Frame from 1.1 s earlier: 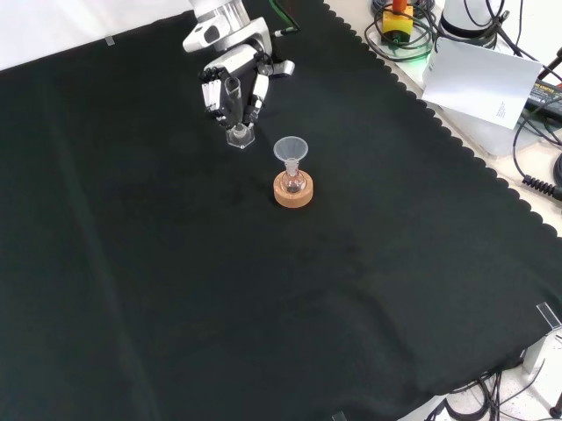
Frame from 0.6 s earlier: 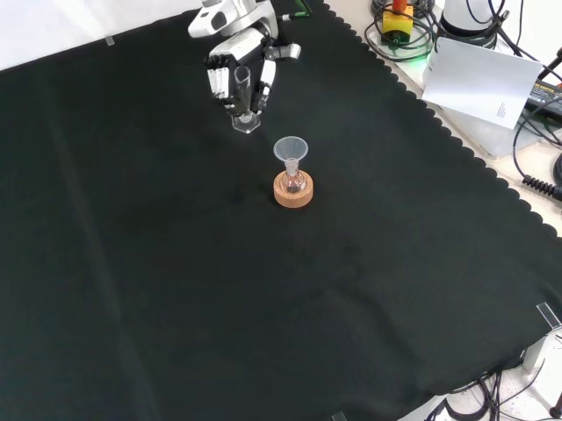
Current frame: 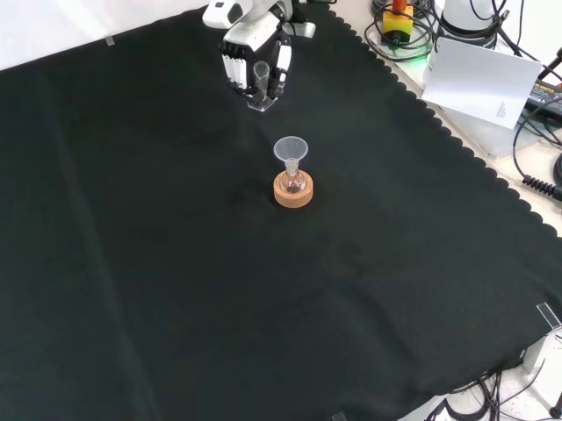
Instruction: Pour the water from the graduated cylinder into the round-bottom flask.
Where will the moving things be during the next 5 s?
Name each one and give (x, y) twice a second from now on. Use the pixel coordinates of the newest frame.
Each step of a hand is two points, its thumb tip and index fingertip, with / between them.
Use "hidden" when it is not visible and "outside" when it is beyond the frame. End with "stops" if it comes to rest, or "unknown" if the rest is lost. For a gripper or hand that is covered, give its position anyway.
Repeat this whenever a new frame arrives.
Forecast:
clear graduated cylinder: (261, 85) (270, 88) (277, 90) (281, 95) (286, 99) stops
white and black robot hand: (273, 93)/(251, 95) (282, 99)/(261, 103) (291, 99)/(269, 107) (295, 101)/(275, 113) (300, 105)/(282, 119) (302, 108)/(284, 122) (302, 107)/(284, 123) (302, 106)/(283, 122) (300, 103)/(282, 120) stops

